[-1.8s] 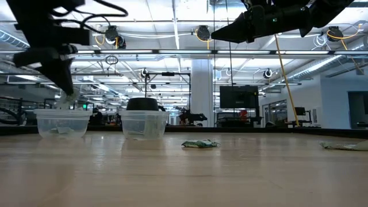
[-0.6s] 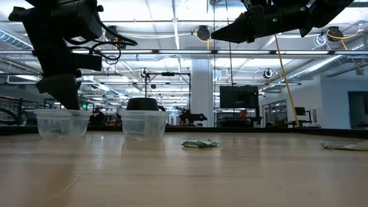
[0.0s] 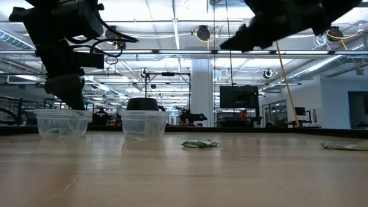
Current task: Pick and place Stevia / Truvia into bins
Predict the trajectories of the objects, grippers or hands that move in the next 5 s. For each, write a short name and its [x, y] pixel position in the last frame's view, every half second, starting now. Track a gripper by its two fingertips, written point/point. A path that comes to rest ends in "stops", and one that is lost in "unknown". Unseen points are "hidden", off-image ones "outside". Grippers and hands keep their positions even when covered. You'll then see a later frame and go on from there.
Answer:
whitish sweetener packet: [342, 146] [342, 146] [342, 146] [342, 146] [342, 146] [342, 146] [358, 146] [360, 147] [360, 147] [344, 146] [313, 144]
robot's left gripper: [84, 111]/[84, 114] [97, 87]/[97, 88] [126, 58]/[129, 56] [128, 57]/[131, 56] [128, 57]/[131, 56] [128, 57]/[131, 56] [128, 57]/[131, 56] [131, 55]/[134, 54] stops
robot's right gripper: [224, 41]/[222, 44] [241, 72]/[236, 74] [290, 98]/[280, 105] [320, 126]/[311, 130] [316, 126]/[308, 132] [322, 141]/[312, 146] [343, 132]/[327, 139] [332, 95]/[316, 104] [360, 119]/[342, 121] [354, 137]/[337, 135] [304, 137]/[300, 136]

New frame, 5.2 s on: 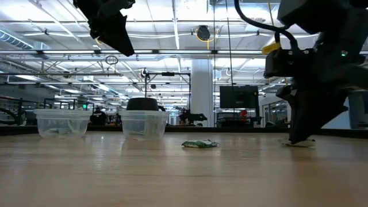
whitish sweetener packet: [298, 143] [232, 108] [164, 85] [151, 106] [150, 118] [149, 125] stops
green and white sweetener packet: [200, 144] [200, 144] [200, 144] [200, 144] [200, 144] [200, 144] [200, 144] [200, 144] [190, 136] [173, 122] [119, 85]
robot's left gripper: [131, 55]/[134, 54] [131, 55]/[134, 54] [130, 48]/[134, 49] [129, 53]/[134, 54] [129, 54]/[133, 54] [130, 56]/[134, 56] [167, 51]/[164, 47] [197, 110]/[191, 114] [196, 141]/[191, 146] [187, 141]/[187, 141] [118, 61]/[117, 61]
robot's right gripper: [294, 140]/[294, 140] [232, 104]/[232, 104] [171, 80]/[171, 80] [160, 104]/[160, 104] [155, 99]/[158, 100] [207, 31]/[205, 37] [263, 19]/[257, 28] outside/[253, 7] stops

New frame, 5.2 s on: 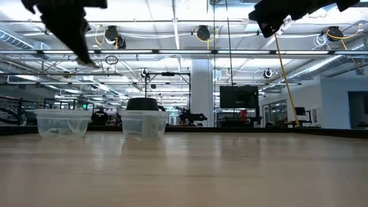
green and white sweetener packet: [87, 63] [54, 113] [55, 118] [56, 123] [56, 126] stops
whitish sweetener packet: hidden hidden hidden hidden hidden hidden hidden hidden [283, 113] [183, 82] [147, 101]
robot's left gripper: [91, 63]/[90, 63] [57, 112]/[57, 113] [61, 112]/[62, 115] [68, 107]/[69, 109] [105, 72]/[107, 72] [109, 70]/[111, 70] [109, 70]/[111, 70] [109, 70]/[111, 70] [109, 70]/[111, 71] [110, 69]/[112, 69] [111, 67]/[114, 68]
robot's right gripper: [254, 6]/[249, 12] [247, 16]/[244, 22] [248, 20]/[245, 25] [276, 25]/[271, 34] outside outside outside outside [264, 102]/[264, 102] [181, 65]/[181, 65] [155, 95]/[155, 95]

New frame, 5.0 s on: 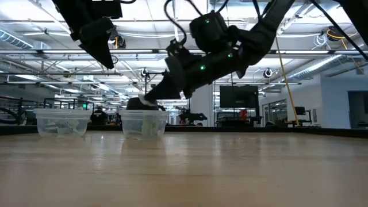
whitish sweetener packet: [147, 101] [145, 128] stops
robot's left gripper: [111, 67]/[114, 68] [111, 67]/[114, 68] [98, 76]/[98, 76] [84, 77]/[85, 78] [67, 42]/[69, 40] [78, 27]/[78, 22] [86, 15]/[80, 7] [76, 7]/outside [70, 7]/outside [71, 26]/[61, 18] [71, 31]/[61, 24]
robot's right gripper: [155, 95]/[155, 95] [153, 96]/[155, 97] [189, 38]/[189, 41] outside/[252, 3] [284, 18]/[281, 24] [291, 16]/[287, 22] [293, 19]/[288, 26] outside [316, 3]/[307, 11] [314, 14]/[305, 21] [313, 25]/[305, 33]

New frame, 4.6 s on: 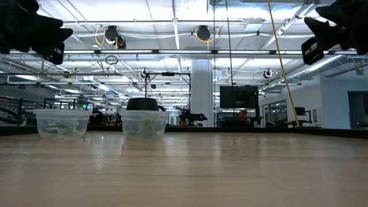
robot's right gripper: [313, 18]/[305, 26] [313, 26]/[305, 33] stops

